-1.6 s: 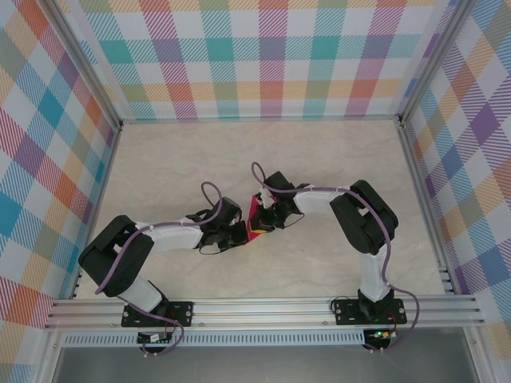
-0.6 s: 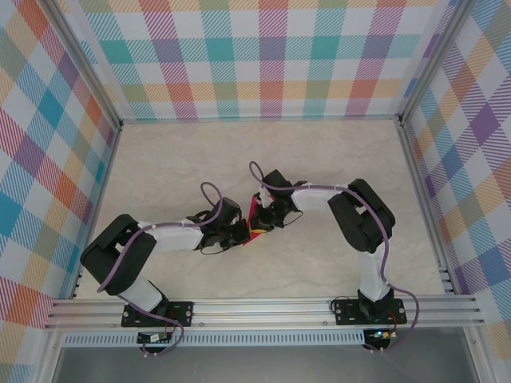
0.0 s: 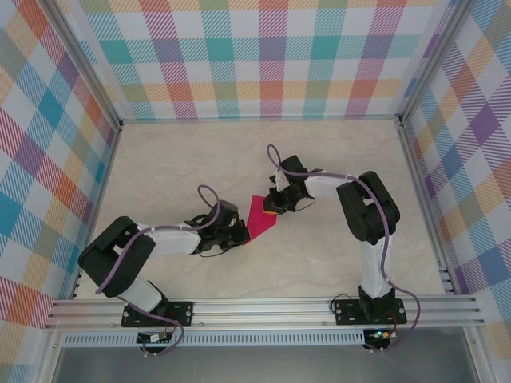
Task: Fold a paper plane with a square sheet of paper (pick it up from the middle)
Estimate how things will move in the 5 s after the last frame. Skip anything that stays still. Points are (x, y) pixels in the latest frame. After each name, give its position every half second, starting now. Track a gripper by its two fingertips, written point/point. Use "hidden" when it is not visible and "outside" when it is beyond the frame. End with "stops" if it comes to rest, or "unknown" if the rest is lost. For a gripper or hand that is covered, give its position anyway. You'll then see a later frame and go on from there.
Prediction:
red folded paper: (260, 216) (260, 217) (260, 217) (260, 217) (260, 217) (258, 218) (256, 204) (252, 186) (251, 188) (247, 189) (227, 191)
robot's left gripper: (248, 238)/(248, 238) (248, 238)/(248, 238) (241, 232)/(250, 229) (221, 215)/(239, 206) (216, 223)/(237, 212) (217, 225)/(238, 212) (221, 227)/(238, 212) (236, 211)/(245, 197) (241, 197)/(243, 191) (242, 194)/(243, 194) (219, 191)/(219, 191)
robot's right gripper: (264, 211)/(265, 211) (275, 192)/(275, 192) (280, 181)/(289, 186) (263, 206)/(273, 212) (260, 210)/(269, 216) (252, 209)/(259, 212) (251, 208)/(252, 208) (249, 179)/(249, 180) (248, 182)/(249, 183) (248, 184)/(252, 189) (271, 178)/(288, 186)

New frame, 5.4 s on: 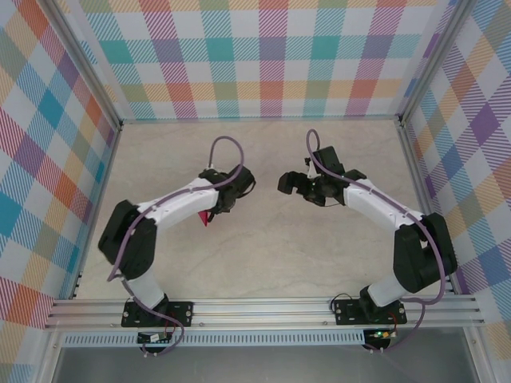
red folded paper: (208, 200) (226, 208) (226, 208) (226, 210) (231, 213) (242, 212) (243, 212) (245, 211) stops
robot's left gripper: (205, 201)/(206, 201) (232, 212)/(243, 213) (198, 203)/(218, 192) (164, 226)/(184, 207) (170, 228)/(190, 208) (180, 225)/(198, 207) (194, 224)/(212, 207) (213, 224)/(228, 209) (230, 223)/(241, 211) (235, 220)/(245, 210) (242, 216)/(243, 215)
robot's right gripper: (281, 188)/(303, 196) (290, 193)/(312, 201) (246, 208)/(267, 210) (210, 218)/(230, 219) (224, 229)/(243, 223) (239, 217)/(258, 213) (242, 221)/(255, 222) (247, 217)/(258, 220) (249, 214)/(259, 220) stops

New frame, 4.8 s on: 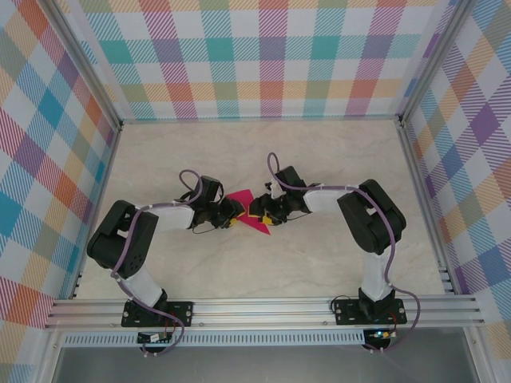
robot's left gripper: (240, 218)/(245, 213) (245, 214)/(245, 214) (244, 214)/(244, 214) (245, 213)/(245, 213) (244, 213)/(245, 213) (232, 207)/(238, 201) (216, 205)/(224, 197) (220, 215)/(228, 206) (222, 214)/(229, 205) (222, 217)/(229, 208) (228, 215)/(234, 209)
robot's right gripper: (250, 215)/(259, 220) (259, 209)/(271, 205) (249, 225)/(258, 211) (248, 226)/(252, 215) (248, 217)/(250, 211) (246, 219)/(246, 219) (239, 220)/(241, 219) (239, 224)/(241, 223) (239, 226)/(241, 225) (239, 224)/(240, 224) (241, 222)/(242, 222)

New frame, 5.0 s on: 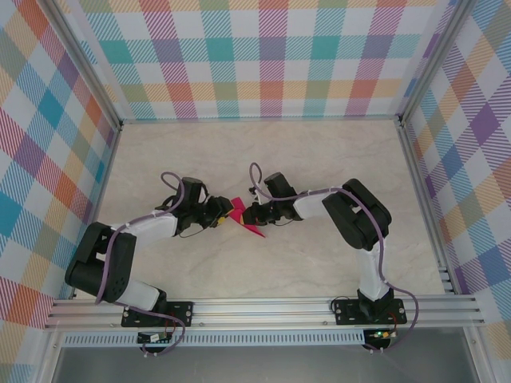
robot's left gripper: (228, 215)/(233, 209) (232, 215)/(236, 211) (235, 214)/(238, 212) (238, 214)/(240, 212) (239, 214)/(241, 213) (238, 215)/(240, 214) (238, 215)/(240, 214) (240, 214)/(242, 212) (248, 215)/(251, 212) (249, 220)/(251, 218) (249, 221)/(251, 219)
robot's right gripper: (241, 222)/(242, 222) (242, 221)/(243, 221) (244, 221)/(244, 221) (245, 221)/(245, 221) (245, 221)/(245, 221) (244, 220)/(246, 222) (250, 225)/(253, 227) (253, 228)/(254, 228) stops

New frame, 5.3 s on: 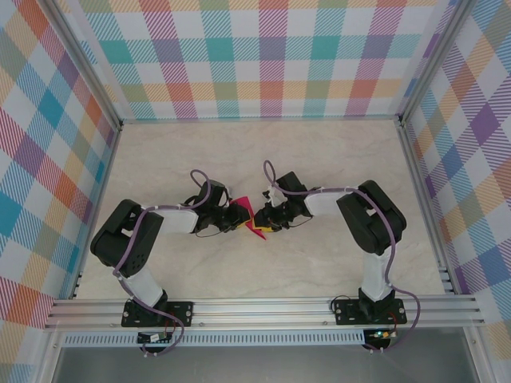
robot's right gripper: (253, 227)/(257, 228) (257, 230)/(258, 231) (257, 233)/(258, 234) (257, 233)/(258, 234) (257, 233)/(258, 234) (256, 233)/(258, 234) (257, 230)/(259, 231) (254, 227)/(255, 228) (253, 236)/(254, 236) (253, 237)/(255, 238) (256, 238)/(258, 238)

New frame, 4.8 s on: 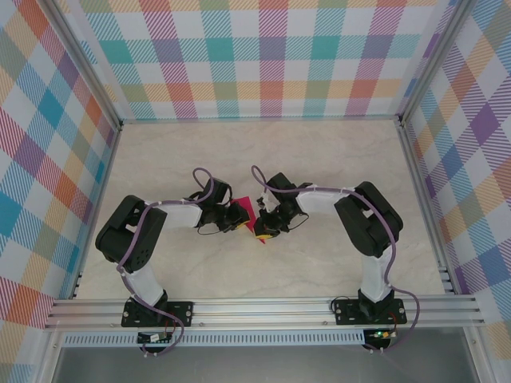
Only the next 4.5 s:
robot's right gripper: (255, 237)/(256, 237) (258, 240)/(259, 240) (257, 240)/(259, 241) (252, 230)/(254, 230) (254, 236)/(256, 236) (261, 244)/(263, 244) (255, 236)/(257, 236) (257, 242)/(259, 242) (263, 245)/(265, 245) (254, 235)/(256, 235)

